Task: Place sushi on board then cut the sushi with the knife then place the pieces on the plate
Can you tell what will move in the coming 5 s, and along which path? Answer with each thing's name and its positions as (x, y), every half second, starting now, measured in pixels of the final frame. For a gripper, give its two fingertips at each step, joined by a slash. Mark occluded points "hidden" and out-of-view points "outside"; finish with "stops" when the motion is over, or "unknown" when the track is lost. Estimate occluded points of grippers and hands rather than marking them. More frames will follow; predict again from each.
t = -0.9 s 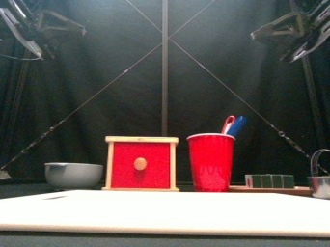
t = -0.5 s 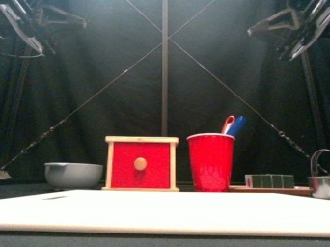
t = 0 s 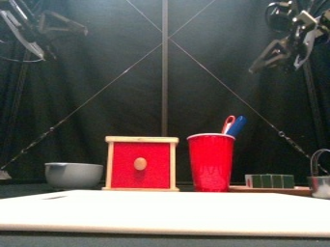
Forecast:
green toy sushi roll: (270, 181) (270, 181) (270, 181) (270, 181) (270, 181) (270, 181) (270, 181) (269, 181) (269, 163) (277, 133) (284, 114)
robot's left gripper: (79, 31)/(79, 30) (82, 38)/(82, 38) (82, 41)/(81, 40) (81, 41)/(81, 41) (80, 44)/(80, 43) stops
robot's right gripper: (252, 69)/(252, 71) (263, 113)/(264, 114) (262, 124)/(263, 129) (269, 147)/(267, 147) (268, 163)/(266, 162) (273, 174)/(270, 173) (269, 181)/(267, 180) (269, 183)/(267, 182) (266, 164)/(266, 165) (268, 130)/(273, 136) (281, 110)/(289, 121)

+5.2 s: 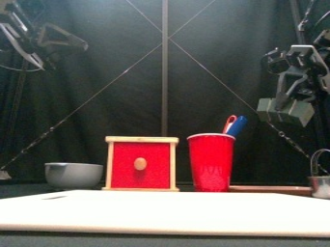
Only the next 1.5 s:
green toy sushi roll: (285, 111) (277, 102) (265, 101) (242, 109)
robot's right gripper: (275, 103)/(283, 117) (266, 92)/(275, 109) (261, 89)/(273, 109) (224, 94)/(248, 115)

